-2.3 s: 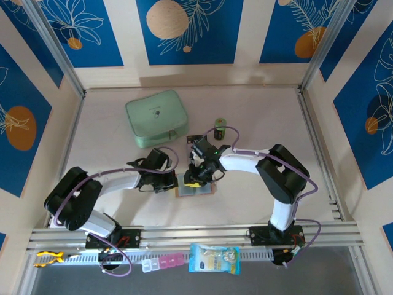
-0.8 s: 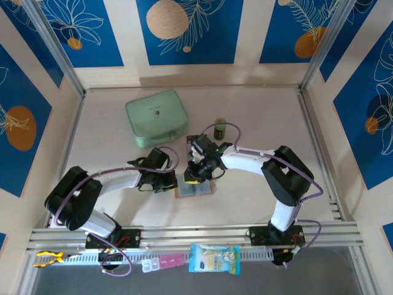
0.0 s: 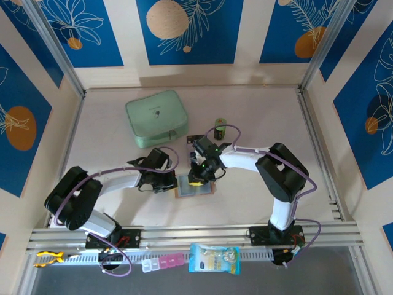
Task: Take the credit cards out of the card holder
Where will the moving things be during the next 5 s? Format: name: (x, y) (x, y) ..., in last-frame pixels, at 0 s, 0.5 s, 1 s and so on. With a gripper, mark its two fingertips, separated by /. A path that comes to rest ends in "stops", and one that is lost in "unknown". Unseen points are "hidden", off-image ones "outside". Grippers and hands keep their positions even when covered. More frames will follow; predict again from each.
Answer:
robot's left gripper: (177, 184)/(177, 184) (176, 183)/(176, 183) (178, 176)/(179, 175) (185, 178)/(188, 177) (184, 180)/(188, 179) (188, 179)/(190, 178) (188, 177)/(191, 176) (193, 174)/(195, 173) (202, 174)/(204, 173) (207, 173)/(211, 172) (205, 174)/(209, 172)
robot's right gripper: (195, 176)/(198, 176) (198, 177)/(200, 177) (199, 177)/(201, 178) (199, 177)/(202, 178) (199, 177)/(201, 178) (199, 177)/(201, 178) (200, 169)/(204, 170) (204, 166)/(208, 168) (210, 164)/(213, 166) (214, 165)/(217, 167) (214, 165)/(217, 167)

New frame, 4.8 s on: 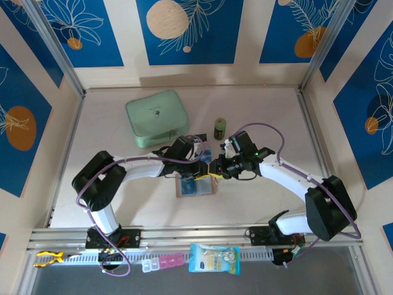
robot's left gripper: (207, 173)/(211, 171) (197, 174)/(201, 173) (185, 178)/(188, 176) (183, 180)/(184, 180) (182, 183)/(182, 183) stops
robot's right gripper: (214, 165)/(218, 167) (211, 169)/(215, 171) (197, 172)/(201, 173) (195, 176)/(198, 177) (196, 177)/(200, 177) (196, 178)/(199, 179) (192, 178)/(197, 179) (195, 177)/(200, 178) stops

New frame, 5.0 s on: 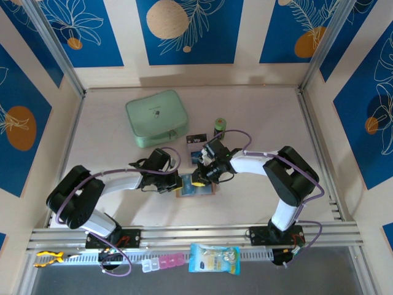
blue credit card: (189, 184) (189, 184) (191, 184) (191, 184) (191, 184) (191, 184) (191, 184) (194, 184) (198, 182) (198, 182) (196, 185)
robot's right gripper: (196, 176)/(197, 177) (198, 176)/(198, 176) (201, 176)/(201, 176) (200, 177)/(200, 177) (199, 177)/(200, 177) (200, 177)/(200, 177) (200, 177)/(200, 177) (204, 177)/(204, 177) (208, 176)/(208, 176) (207, 172)/(207, 172) (204, 175)/(204, 175)

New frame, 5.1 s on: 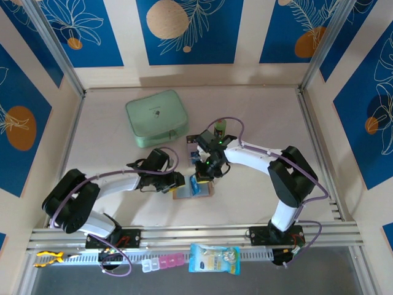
blue credit card: (195, 185) (194, 185) (194, 185) (196, 180) (199, 171) (200, 158) (200, 150) (201, 151) (201, 152) (201, 155) (201, 156)
robot's left gripper: (178, 184)/(184, 181) (178, 184)/(184, 181) (178, 184)/(185, 181) (176, 184)/(182, 181) (172, 183)/(179, 180) (170, 184)/(177, 181) (171, 184)/(178, 181) (171, 184)/(178, 181) stops
robot's right gripper: (204, 175)/(204, 175) (199, 177)/(201, 177) (200, 177)/(201, 177) (201, 170)/(202, 170) (212, 167)/(212, 167) (214, 149)/(214, 149) (212, 142)/(212, 142) (213, 144)/(213, 144) (212, 141)/(212, 141) (214, 146)/(214, 144) (210, 140)/(211, 138)

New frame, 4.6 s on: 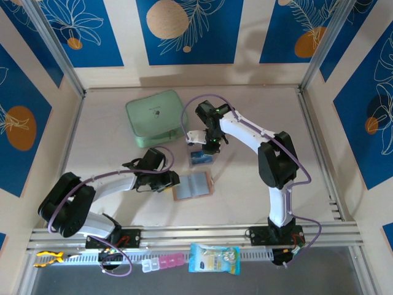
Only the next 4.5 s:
robot's left gripper: (172, 182)/(178, 179) (174, 182)/(177, 180) (177, 179)/(177, 179) (176, 179)/(176, 179) (175, 184)/(175, 184) (175, 184)/(175, 184) (175, 184)/(175, 184) (163, 166)/(172, 164) (123, 158)/(145, 155) (104, 151)/(126, 149)
robot's right gripper: (214, 146)/(215, 144) (208, 140)/(209, 138) (204, 158)/(204, 158) (188, 170)/(193, 170) (184, 177)/(187, 178) (187, 181)/(191, 181) (192, 178)/(196, 178) (209, 157)/(221, 159) (256, 141)/(276, 150) (263, 138)/(283, 144)

